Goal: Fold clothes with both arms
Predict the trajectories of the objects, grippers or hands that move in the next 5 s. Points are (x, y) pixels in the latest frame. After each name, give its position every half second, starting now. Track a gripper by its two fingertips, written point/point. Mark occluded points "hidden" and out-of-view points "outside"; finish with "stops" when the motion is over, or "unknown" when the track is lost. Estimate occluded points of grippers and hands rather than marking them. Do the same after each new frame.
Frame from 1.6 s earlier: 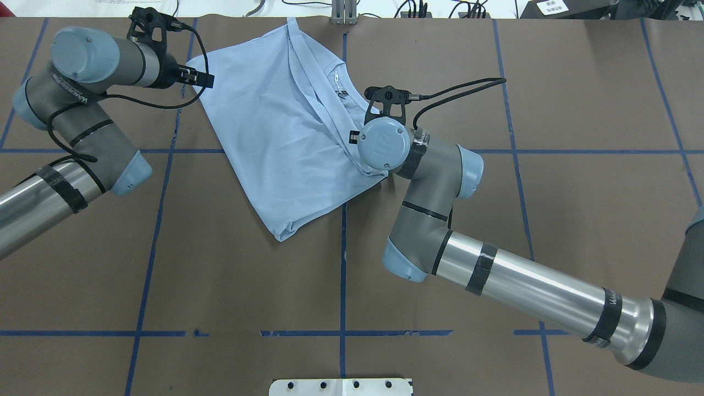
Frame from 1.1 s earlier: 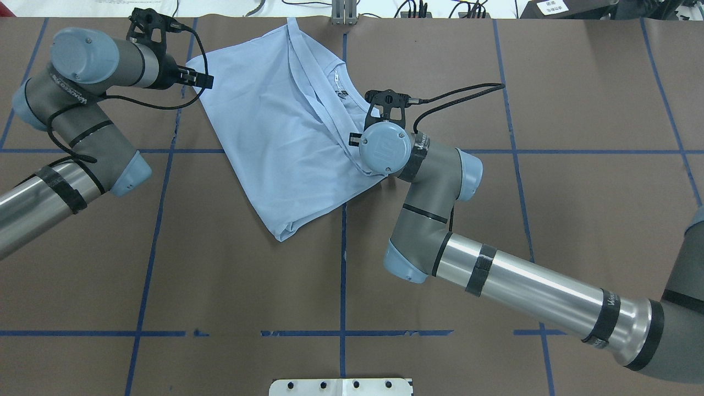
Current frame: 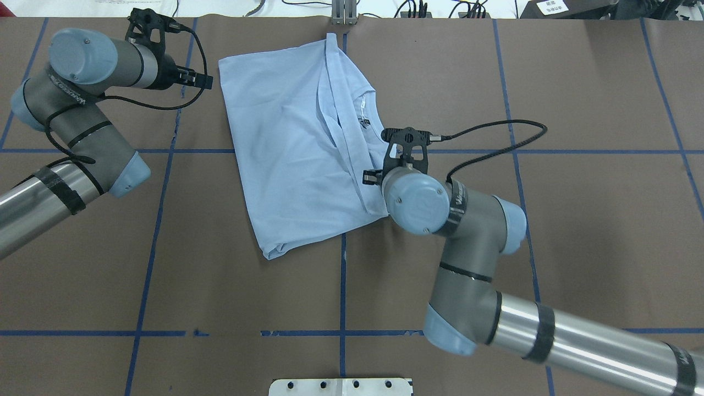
light blue shirt: (305, 148) (335, 176) (355, 194) (355, 194) (355, 194) (355, 194) (355, 194) (355, 194) (358, 195) (367, 198) (370, 199)
robot's right gripper: (389, 174)/(390, 174) (423, 237)/(424, 237) (425, 242)/(437, 242) (400, 273)/(440, 264) (403, 294)/(428, 278) (406, 288)/(423, 277) (410, 281)/(422, 273) (415, 276)/(415, 276) (425, 267)/(426, 266) (461, 275)/(462, 275) (456, 284)/(466, 282)

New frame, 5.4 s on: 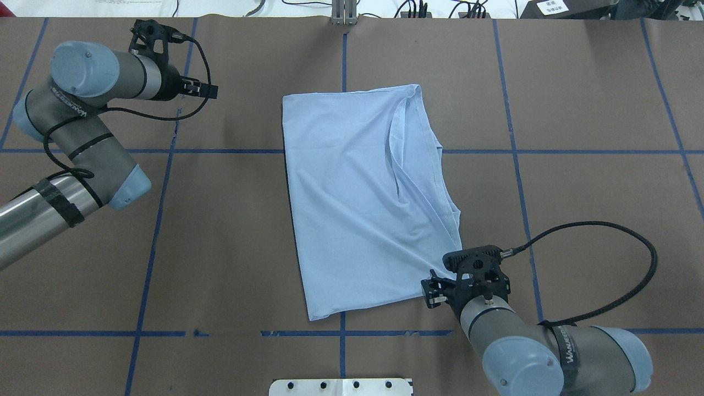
robot's left gripper: (181, 82)/(216, 91) (181, 83)/(216, 92) (180, 85)/(215, 94) (178, 88)/(212, 97) (175, 90)/(210, 99) (175, 91)/(210, 100) (178, 93)/(213, 102) (182, 93)/(216, 102) (204, 107)/(239, 110) (241, 186)/(276, 180) (270, 269)/(303, 256)
robot's right gripper: (434, 272)/(468, 265) (414, 236)/(449, 223) (396, 181)/(418, 174) (384, 145)/(401, 139) (390, 143)/(397, 140) (397, 140)/(397, 140) (418, 132)/(418, 132) (411, 131)/(429, 124) (418, 133)/(458, 123) (458, 158)/(500, 157) (501, 185)/(535, 194)

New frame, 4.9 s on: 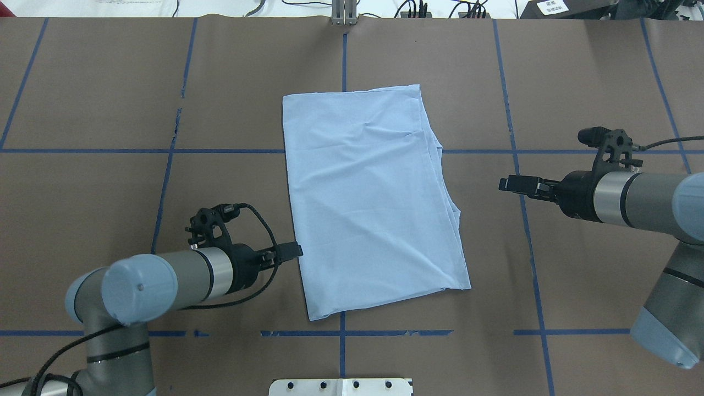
robot's left gripper: (267, 261)/(301, 249) (294, 305)/(320, 293) (297, 315)/(323, 303) (302, 304)/(327, 292) (302, 302)/(326, 290) (306, 303)/(330, 291) (308, 304)/(332, 292) (318, 298)/(324, 295) (321, 295)/(322, 295) (319, 289)/(320, 288) (321, 283)/(322, 283)
robot's right gripper: (500, 184)/(534, 192) (494, 186)/(527, 202) (492, 188)/(525, 203) (491, 189)/(524, 204) (491, 190)/(524, 205) (492, 190)/(525, 205) (492, 188)/(526, 204) (492, 188)/(525, 204) (487, 196)/(518, 213) (471, 217)/(497, 235) (439, 237)/(466, 257)

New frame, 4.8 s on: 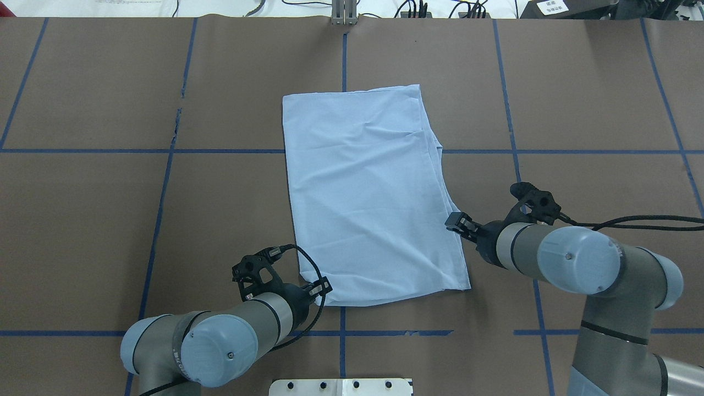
light blue shirt: (370, 198) (370, 197) (370, 197) (370, 197) (370, 197) (370, 197) (370, 197) (369, 197) (367, 201) (366, 235) (363, 222)
robot's left gripper: (320, 285)/(321, 285) (322, 281)/(322, 280) (322, 280)/(323, 279) (322, 278)/(323, 278) (321, 277)/(322, 277) (321, 279)/(322, 278) (321, 280)/(322, 280) (322, 276)/(323, 276) (317, 276)/(318, 276) (300, 294)/(301, 294) (293, 237)/(294, 236)
robot's right gripper: (450, 227)/(477, 245) (430, 256)/(457, 276) (425, 273)/(453, 293) (426, 278)/(453, 296) (420, 275)/(445, 292) (419, 271)/(443, 288) (426, 274)/(435, 280) (428, 274)/(430, 275) (425, 272)/(427, 274) (435, 291)/(438, 292) (429, 253)/(432, 255)

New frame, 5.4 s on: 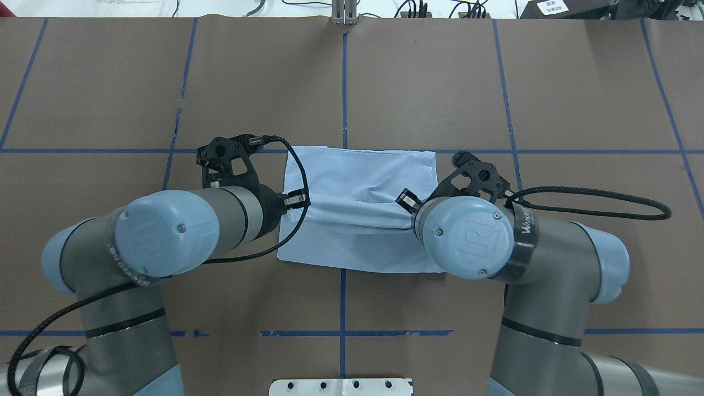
robot's left gripper: (292, 200)/(293, 199) (300, 168)/(301, 167) (297, 165)/(298, 165) (289, 167)/(308, 165) (274, 166)/(314, 165) (274, 165)/(313, 165) (274, 166)/(313, 165) (273, 166)/(312, 165) (274, 168)/(313, 167) (289, 175)/(327, 173) (288, 172)/(325, 169)
robot's right gripper: (423, 215)/(426, 217) (408, 186)/(410, 187) (407, 176)/(409, 178) (397, 164)/(411, 173) (371, 170)/(409, 184) (365, 196)/(404, 202) (371, 191)/(410, 193) (379, 162)/(417, 165) (391, 105)/(429, 110) (392, 75)/(430, 83) (392, 74)/(430, 82)

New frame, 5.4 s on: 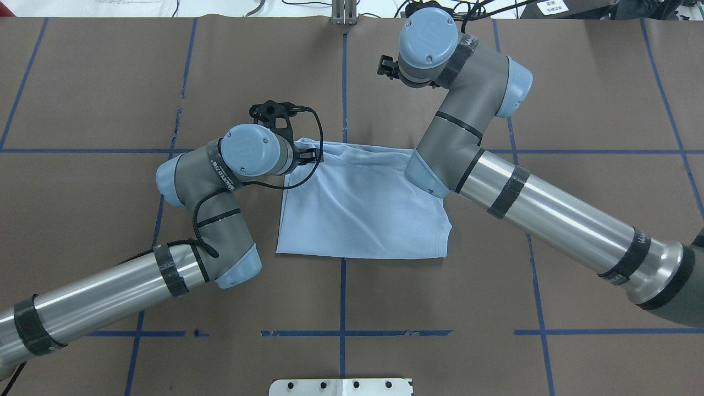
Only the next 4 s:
light blue shirt: (362, 201) (356, 194) (355, 194) (355, 194) (355, 194) (355, 193) (341, 182) stops
robot's left gripper: (277, 161)/(313, 159) (256, 131)/(293, 130) (249, 116)/(286, 116) (268, 116)/(304, 111) (291, 134)/(304, 130) (295, 135)/(296, 135) (277, 122)/(277, 122) (264, 113)/(282, 112) (199, 88)/(238, 93)
robot's right gripper: (394, 76)/(432, 84) (396, 77)/(434, 85) (396, 80)/(435, 88) (395, 83)/(434, 91) (395, 83)/(433, 91) (395, 83)/(434, 91) (396, 84)/(435, 91) (401, 88)/(439, 95) (475, 75)/(516, 77)

